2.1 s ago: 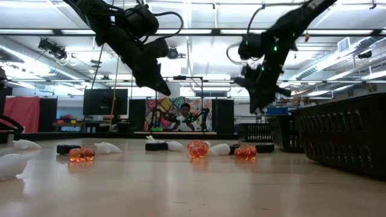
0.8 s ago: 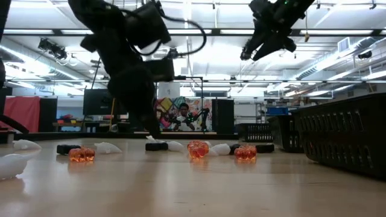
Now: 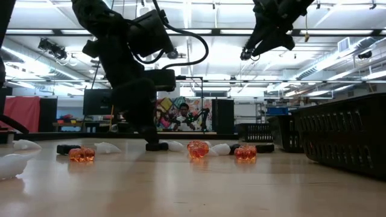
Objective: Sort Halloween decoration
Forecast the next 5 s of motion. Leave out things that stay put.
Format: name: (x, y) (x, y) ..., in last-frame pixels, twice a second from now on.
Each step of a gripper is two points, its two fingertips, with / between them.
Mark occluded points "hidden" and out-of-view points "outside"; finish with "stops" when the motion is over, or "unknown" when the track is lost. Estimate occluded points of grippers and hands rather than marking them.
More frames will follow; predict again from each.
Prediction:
white ghost figurine: (156, 143) (156, 143) (176, 126) (217, 120) (249, 140) (256, 141) (264, 142) (253, 141) (237, 141) (225, 141) (225, 141)
robot's left gripper: (149, 154)/(149, 155) (152, 146)/(152, 146) (178, 127)/(179, 127) (213, 99)/(213, 98) (245, 101)/(247, 100) (231, 94)/(234, 92) (187, 86)/(189, 84) (181, 82)/(183, 80) (180, 84)/(182, 81) (176, 90)/(178, 88) (174, 92)/(176, 89)
robot's right gripper: (246, 48)/(252, 55) (248, 48)/(253, 55) (253, 49)/(259, 55) (259, 41)/(265, 48) (271, 47)/(278, 53) (281, 100)/(289, 104) (260, 132)/(276, 136) (257, 145)/(272, 145) (257, 145)/(261, 145) (236, 135)/(240, 136) (223, 126)/(231, 128)

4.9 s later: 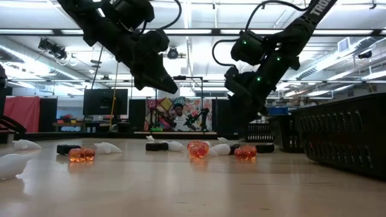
white ghost figurine: (225, 141) (225, 141) (225, 141) (225, 141) (225, 141) (220, 141) (216, 141) (213, 139) (212, 134) (222, 109) hidden
robot's left gripper: (174, 92)/(176, 90) (175, 91)/(176, 89) (175, 91)/(176, 89) (174, 92)/(176, 89) (175, 92)/(176, 89) (174, 92)/(177, 89) (174, 92)/(176, 89) (168, 101)/(170, 99) (167, 101)/(169, 99) (167, 101)/(169, 99) (174, 94)/(176, 92)
robot's right gripper: (223, 126)/(232, 129) (213, 126)/(220, 129) (226, 143)/(230, 142) (219, 137)/(222, 136) (221, 140)/(222, 139) (220, 145)/(220, 145) (220, 146)/(220, 145) (219, 144)/(219, 144) (218, 141)/(218, 141) (221, 114)/(221, 114) (261, 116)/(261, 116)

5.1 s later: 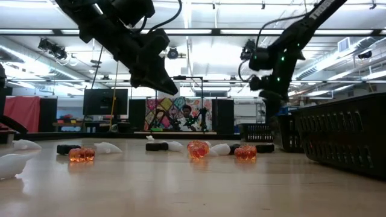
robot's left gripper: (174, 93)/(176, 92) (174, 94)/(176, 92) (174, 94)/(176, 92) (164, 103)/(168, 100) (149, 105)/(153, 103) (145, 101)/(149, 96) (93, 85)/(90, 78) (36, 116)/(28, 110) (28, 136)/(24, 131) (28, 142)/(27, 138) (24, 152)/(24, 151)
robot's right gripper: (266, 123)/(266, 123) (275, 137)/(275, 137) (271, 125)/(274, 126) (239, 80)/(241, 83) (208, 54)/(210, 59) (206, 44)/(208, 50) (212, 48)/(213, 54) (211, 48)/(212, 54) (210, 47)/(212, 53) stops

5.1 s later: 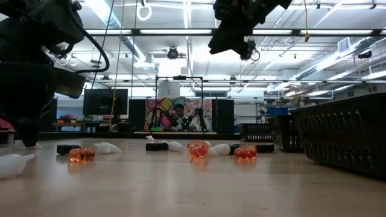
white ghost figurine: (27, 145) (15, 145) (8, 146) (8, 146) (8, 146) (8, 146) (8, 146) (7, 146) (6, 146) (7, 146) (17, 145)
robot's left gripper: (22, 152)/(22, 151) (18, 153)/(18, 153) (25, 152)/(25, 152) (60, 140)/(60, 140) (46, 125)/(46, 123) (18, 133)/(21, 128) outside/(1, 150) outside outside outside (12, 149)/(13, 149)

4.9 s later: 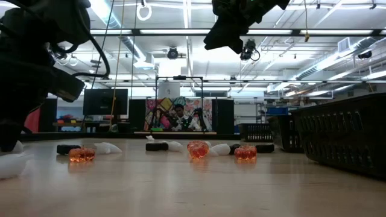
white ghost figurine: (8, 146) (51, 140) (98, 132) (134, 118) (203, 107) (238, 109) (249, 115) hidden hidden hidden hidden
robot's left gripper: (9, 149)/(9, 149) (51, 143)/(52, 142) (98, 136)/(100, 134) (142, 120)/(145, 118) (204, 108)/(206, 106) (239, 109)/(242, 107) (252, 121)/(254, 119) (252, 121)/(257, 118) (251, 108)/(258, 104) (233, 93)/(236, 92) (207, 96)/(208, 94)
robot's right gripper: (204, 41)/(205, 47) (204, 42)/(205, 48) (222, 49)/(223, 54) (244, 51)/(245, 55) (252, 51)/(253, 56) (267, 32)/(269, 37) (267, 27)/(269, 32) (267, 20)/(271, 25) (269, 18)/(273, 23) (272, 22)/(275, 27) (273, 27)/(276, 32)

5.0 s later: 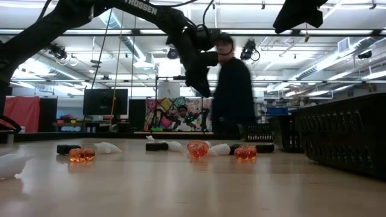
white ghost figurine: (150, 139) (150, 139) (150, 139) (150, 139) (150, 139) (147, 139) (140, 139) (137, 139) stops
robot's left gripper: (207, 96)/(208, 94) (169, 111)/(172, 110) (146, 129)/(153, 129) (143, 140)/(152, 140) (148, 141)/(155, 140) (151, 141)/(154, 141) (144, 140)/(148, 139) (140, 136)/(142, 137) (136, 127)/(141, 128) (128, 137)/(135, 136) (129, 144)/(135, 144)
robot's right gripper: (273, 27)/(276, 32) (267, 25)/(270, 30) (263, 22)/(265, 28) (262, 20)/(263, 26) (262, 20)/(264, 26) (262, 20)/(264, 26) (262, 20)/(263, 26) (256, 22)/(257, 28) (249, 23)/(250, 29) (243, 27)/(245, 33) (237, 31)/(238, 37)

